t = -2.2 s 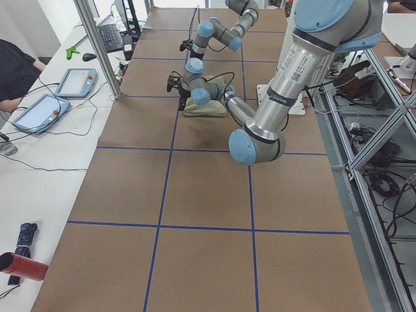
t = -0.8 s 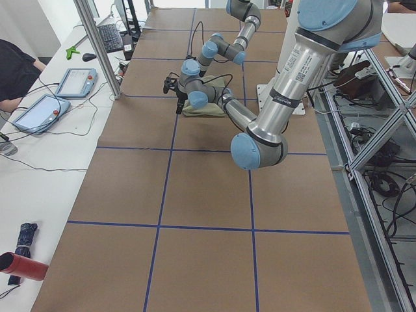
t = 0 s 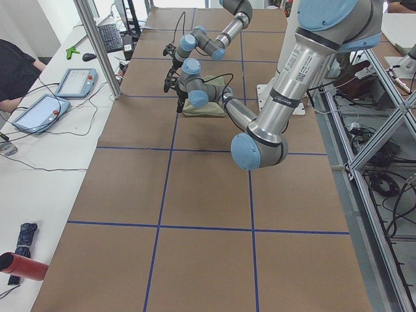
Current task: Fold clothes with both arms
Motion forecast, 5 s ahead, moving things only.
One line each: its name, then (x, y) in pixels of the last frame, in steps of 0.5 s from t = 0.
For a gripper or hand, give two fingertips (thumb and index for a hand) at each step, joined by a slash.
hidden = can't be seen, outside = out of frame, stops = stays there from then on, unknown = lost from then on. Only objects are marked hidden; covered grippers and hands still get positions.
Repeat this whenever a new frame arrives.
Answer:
robot's left gripper: (178, 112)/(181, 99) (179, 112)/(181, 99) (179, 112)/(182, 99) (180, 114)/(182, 101) (180, 115)/(183, 102) (180, 115)/(183, 102) (185, 116)/(186, 103) (187, 113)/(188, 101) (187, 109)/(188, 102) (188, 109)/(188, 103) (187, 110)/(187, 109)
robot's right gripper: (170, 78)/(177, 70) (179, 87)/(184, 80) (183, 90)/(187, 85) (183, 87)/(183, 86) (179, 80)/(179, 80) (178, 80)/(179, 77) (177, 68)/(180, 60) (179, 60)/(181, 52) stops

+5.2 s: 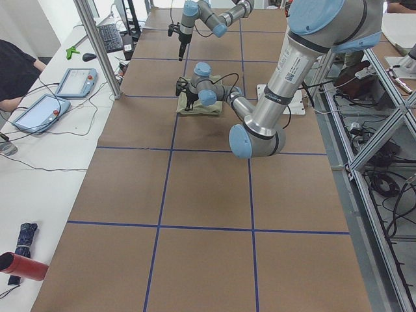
person's hand: outside outside outside (47, 66)/(52, 66) (62, 58)/(68, 59) (74, 52)/(79, 54) (68, 53)/(73, 55) (63, 54)/(67, 56) (55, 56)/(57, 58) (44, 58)/(45, 61) (34, 60)/(33, 64)
robot's left gripper: (187, 111)/(187, 110) (185, 112)/(186, 107) (186, 108)/(187, 96) (186, 108)/(187, 95) (188, 110)/(189, 97) (189, 112)/(190, 100) (186, 112)/(187, 99) (180, 115)/(186, 102) (170, 142)/(180, 129) (173, 184)/(182, 165) (182, 207)/(190, 186)
robot's right gripper: (180, 61)/(183, 53) (181, 62)/(183, 53) (181, 62)/(183, 54) (181, 62)/(183, 54) (181, 62)/(184, 54) (181, 62)/(184, 54) (180, 59)/(182, 51) (177, 38)/(176, 31) (186, 11)/(182, 5) (204, 6)/(202, 1) (206, 1)/outside

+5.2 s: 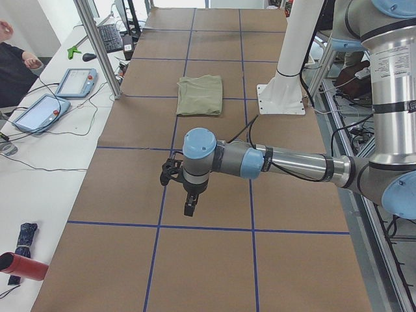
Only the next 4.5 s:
person's hand: (30, 61)/(28, 65) (9, 26)/(4, 18) outside outside outside outside outside outside outside outside
robot's left gripper: (189, 213)/(196, 191) (196, 216)/(202, 193) (196, 217)/(202, 194) (200, 219)/(207, 197) (200, 219)/(207, 196) (200, 218)/(207, 196) (201, 221)/(207, 198) (206, 224)/(212, 201) (207, 223)/(212, 200) (203, 214)/(210, 192)
robot's right gripper: (205, 1)/outside (207, 1)/outside (208, 2)/outside (208, 2)/outside (208, 2)/outside (208, 2)/outside (208, 2)/outside (208, 2)/outside (210, 2)/outside (214, 4)/outside

